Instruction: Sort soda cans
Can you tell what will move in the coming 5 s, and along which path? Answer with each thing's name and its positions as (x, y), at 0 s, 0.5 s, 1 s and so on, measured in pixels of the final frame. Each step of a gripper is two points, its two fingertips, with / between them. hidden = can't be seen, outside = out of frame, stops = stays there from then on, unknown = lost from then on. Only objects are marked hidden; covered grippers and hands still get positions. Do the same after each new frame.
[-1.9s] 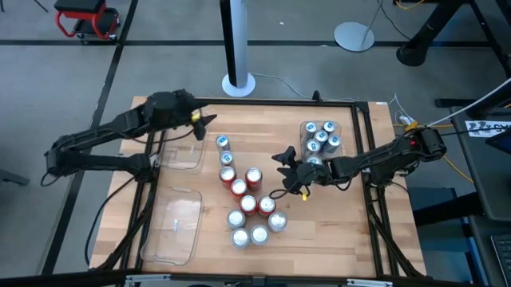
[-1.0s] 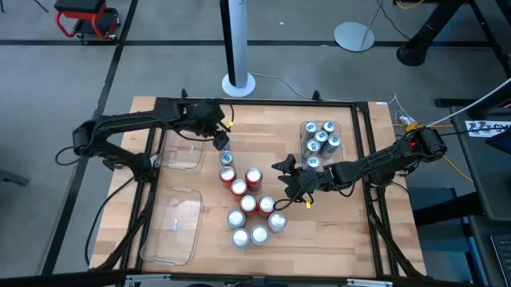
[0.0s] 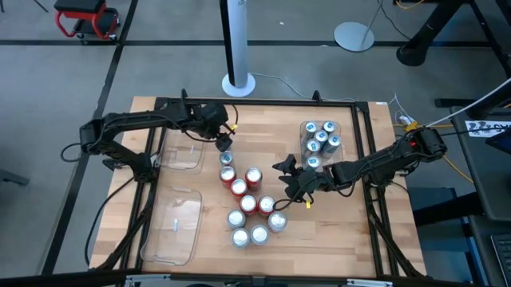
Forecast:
slim silver and blue can: (224, 146) (224, 146) (224, 146) (224, 146) (225, 146) (225, 145) (237, 139) (255, 146) (272, 161) (282, 166) (285, 168)
robot's left gripper: (220, 131)/(228, 140) (221, 134)/(229, 143) (221, 132)/(229, 142) (221, 131)/(228, 142) (219, 135)/(227, 145) (223, 136)/(228, 145) (231, 128)/(237, 138) (253, 131)/(257, 143) (271, 155)/(271, 170) (280, 158)/(280, 173) (282, 159)/(282, 173)
robot's right gripper: (279, 177)/(273, 166) (279, 177)/(273, 166) (278, 177)/(273, 166) (278, 177)/(272, 167) (278, 178)/(272, 167) (278, 178)/(272, 167) (289, 178)/(283, 166) (304, 175)/(303, 161) (298, 178)/(298, 163) (287, 179)/(289, 161) (280, 177)/(281, 160)

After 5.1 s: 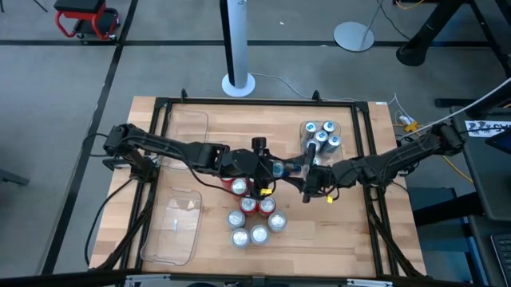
slim silver and blue can: (286, 168) (287, 169) (288, 171) (288, 169) (287, 170) (303, 164) (312, 166) (314, 172) (311, 177) (306, 177) (301, 178)
robot's left gripper: (282, 159)/(282, 173) (283, 160)/(283, 174) (285, 160)/(285, 175) (284, 158)/(284, 173) (284, 159)/(283, 177) (251, 149)/(254, 166) (230, 149)/(234, 164) (230, 154)/(234, 170) stops
robot's right gripper: (280, 177)/(281, 162) (280, 179)/(281, 161) (279, 181)/(279, 161) (278, 178)/(280, 160) (280, 176)/(280, 163) (299, 168)/(299, 154) (311, 167)/(311, 153) (315, 178)/(312, 166) (308, 183)/(306, 170) (304, 183)/(302, 170) (296, 183)/(296, 171)

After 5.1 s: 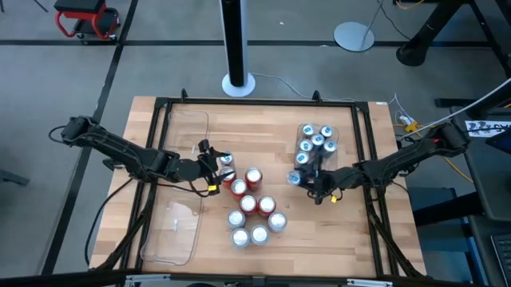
slim silver and blue can: (300, 178) (310, 172) (317, 168) stops
robot's left gripper: (231, 155)/(235, 170) (231, 155)/(235, 170) (235, 155)/(239, 170) (239, 157)/(243, 172) (257, 154)/(260, 170) (305, 153)/(308, 168) (320, 156)/(324, 171) (319, 153)/(323, 168) stops
robot's right gripper: (295, 183)/(294, 171) (303, 178)/(303, 165) (314, 171)/(315, 159) (313, 170)/(316, 157) stops

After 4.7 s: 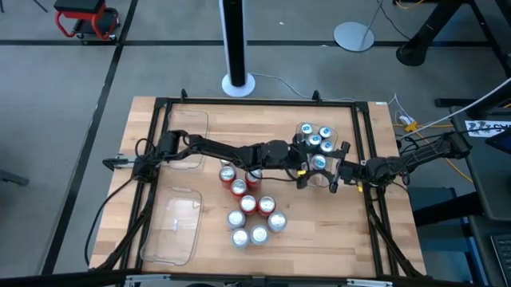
slim silver and blue can: (318, 164) (318, 164) (319, 166) (316, 168) (316, 167) (314, 167) (310, 168) (303, 169) (297, 170) (290, 169) (286, 168)
slim silver and blue can: (301, 163) (301, 163) (301, 163) hidden hidden hidden hidden hidden hidden (291, 156) (290, 156)
robot's left gripper: (322, 151)/(325, 167) (323, 152)/(325, 166) (324, 155)/(325, 169) (321, 157)/(322, 171) (321, 152)/(323, 166) (320, 151)/(322, 164) (315, 154)/(316, 168) (311, 167)/(310, 180) (299, 165)/(299, 177) (292, 161)/(292, 175) (291, 159)/(292, 174)
robot's right gripper: (313, 168)/(317, 155) (314, 167)/(318, 154) (314, 168)/(318, 155) (314, 171)/(317, 158) (314, 169)/(318, 156) (312, 171)/(319, 151) (318, 178)/(321, 156) (318, 173)/(322, 151) stops

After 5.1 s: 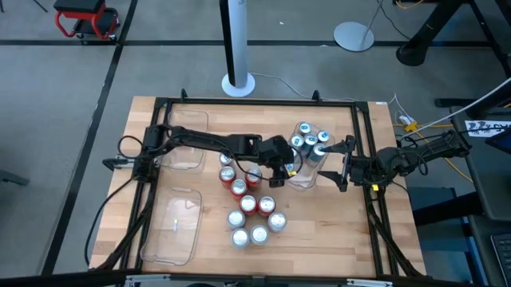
slim silver and blue can: (228, 162) (228, 162) (228, 162) (228, 162) (228, 162) (228, 162) (228, 162) (228, 162) (230, 160) (245, 150) (265, 149)
robot's left gripper: (291, 157)/(292, 172) (268, 145)/(270, 161) (224, 144)/(230, 158) (220, 143)/(229, 154) (224, 147)/(232, 159) (226, 149)/(233, 160) (227, 147)/(234, 159) (224, 152)/(231, 163) (228, 153)/(233, 163) (240, 139)/(245, 151) (260, 136)/(264, 149)
robot's right gripper: (317, 172)/(320, 151) (316, 173)/(318, 152) (307, 175)/(309, 156) (306, 169)/(314, 150) (307, 167)/(316, 148) (306, 166)/(314, 148) (306, 166)/(314, 148) (306, 166)/(314, 148) (306, 166)/(314, 148) (306, 166)/(315, 148) (309, 166)/(321, 148)

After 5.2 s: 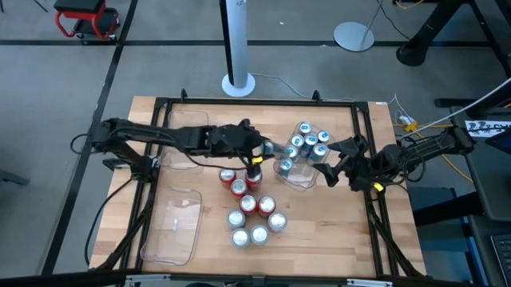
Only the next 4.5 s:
slim silver and blue can: (274, 150) (295, 155) (299, 153) (300, 156) (301, 158) (303, 157) (305, 155) (305, 159) (305, 163) (305, 166)
robot's left gripper: (271, 140)/(274, 153) (298, 146)/(301, 159) (300, 145)/(304, 157) (301, 151)/(304, 163) (302, 152)/(304, 164) (301, 150)/(304, 161) (299, 144)/(303, 158) (299, 145)/(303, 161) (282, 148)/(284, 166) (238, 166)/(241, 184)
robot's right gripper: (313, 165)/(328, 147) (317, 164)/(333, 146) (320, 162)/(338, 144) (318, 163)/(335, 145) (316, 163)/(332, 145) (316, 163)/(331, 146) (316, 163)/(331, 146) (315, 164)/(330, 147) (313, 166)/(326, 149) (308, 176)/(315, 157)

